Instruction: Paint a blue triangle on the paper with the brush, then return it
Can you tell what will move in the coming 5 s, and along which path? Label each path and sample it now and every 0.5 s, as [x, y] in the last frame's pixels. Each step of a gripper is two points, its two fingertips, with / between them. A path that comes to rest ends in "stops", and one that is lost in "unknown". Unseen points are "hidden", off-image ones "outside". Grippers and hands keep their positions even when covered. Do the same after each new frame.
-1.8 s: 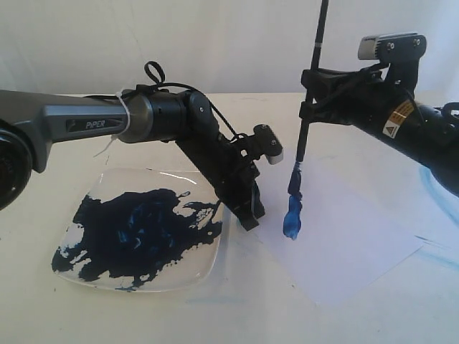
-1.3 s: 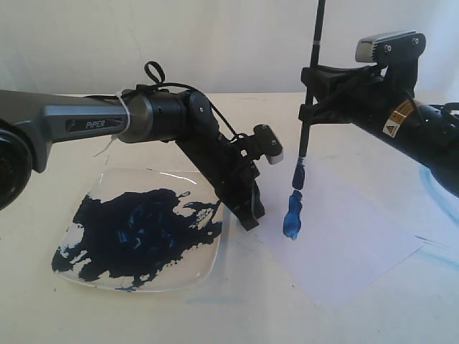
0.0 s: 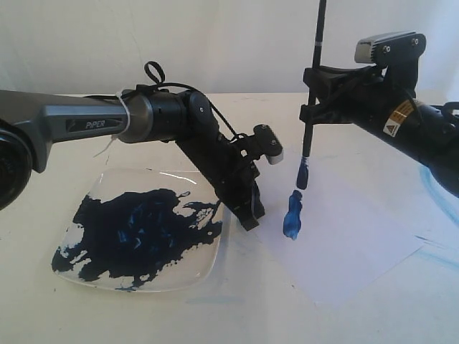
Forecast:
black paintbrush: [313, 93] [311, 106] [317, 109] [323, 113] [344, 123] [355, 123] [364, 89] [359, 84] [355, 78] [336, 86] [314, 97]
robot's right gripper: [306, 73]/[313, 71] [305, 80]/[312, 78] [306, 84]/[313, 82] [315, 90]/[322, 88] [334, 97]/[341, 95] [344, 92]/[352, 90] [354, 52]/[363, 50] [351, 50]/[359, 48] [351, 15]/[356, 13] [312, 79]/[315, 76] [277, 93]/[280, 89]

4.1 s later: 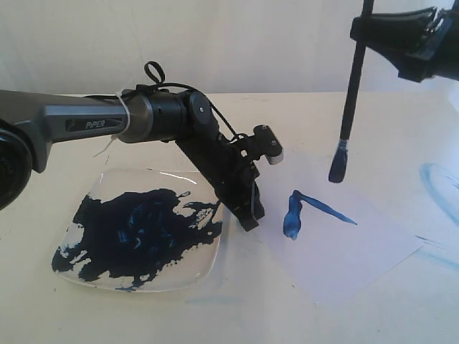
black paintbrush: [354, 77] [332, 88] [310, 99] [290, 110] [279, 122] [270, 130] [283, 122] [302, 123] [301, 131] [295, 139] [290, 146]
robot's right gripper: [349, 33]/[353, 30] [300, 83]/[303, 79] [277, 94]/[280, 89] [277, 106]/[280, 99] [267, 124]/[269, 116] [255, 122]/[258, 114] [263, 103]/[266, 97] [294, 106]/[298, 101] [277, 123]/[281, 118] [277, 129]/[280, 123] [277, 129]/[280, 123]

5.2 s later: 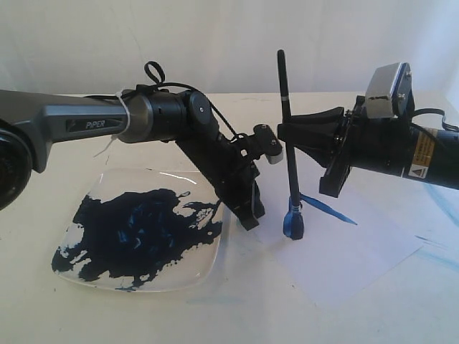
black paintbrush: [290, 146] [311, 142] [347, 136] [352, 136] [360, 122] [369, 105] [375, 87] [374, 95] [373, 93] [385, 96] [345, 99]
robot's left gripper: [260, 215]/[261, 217] [260, 215]/[261, 217] [260, 216]/[261, 217] [260, 216]/[261, 217] [260, 216]/[261, 218] [260, 216]/[261, 218] [260, 215]/[261, 217] [238, 145]/[239, 147] [151, 125]/[153, 126] [28, 157]/[30, 159] outside
robot's right gripper: [277, 129]/[280, 123] [299, 123]/[303, 118] [336, 116]/[340, 111] [343, 117]/[347, 112] [343, 115]/[348, 110] [360, 83]/[366, 78] [367, 64]/[372, 59] [367, 64]/[372, 60] [373, 46]/[378, 45] [391, 36]/[397, 34] [385, 15]/[391, 18]

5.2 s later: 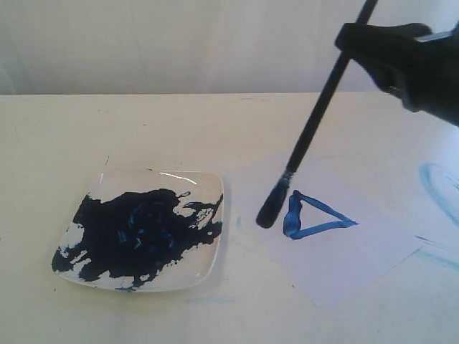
black paintbrush: [324, 100] [186, 100] [192, 138] [196, 165] [198, 181] [198, 181] [197, 189] [195, 193] stops
robot's right gripper: [328, 33]/[334, 37] [199, 38]/[206, 43] [216, 104]/[220, 110] [222, 135]/[226, 141] [222, 149]/[225, 155] [223, 148]/[227, 154] [225, 163]/[228, 168] [220, 155]/[231, 173] [219, 121]/[244, 145] [273, 83]/[286, 84] [389, 111]/[389, 111]

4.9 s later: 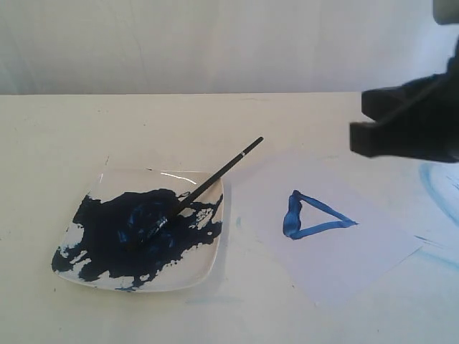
robot's right gripper: [368, 99]/[368, 99] [413, 116]/[413, 116] [413, 117]/[413, 117] [414, 117]/[414, 117] [414, 118]/[414, 118] [414, 118]/[414, 118] [414, 118]/[414, 118] [414, 118]/[414, 118] [414, 118]/[414, 118] outside outside

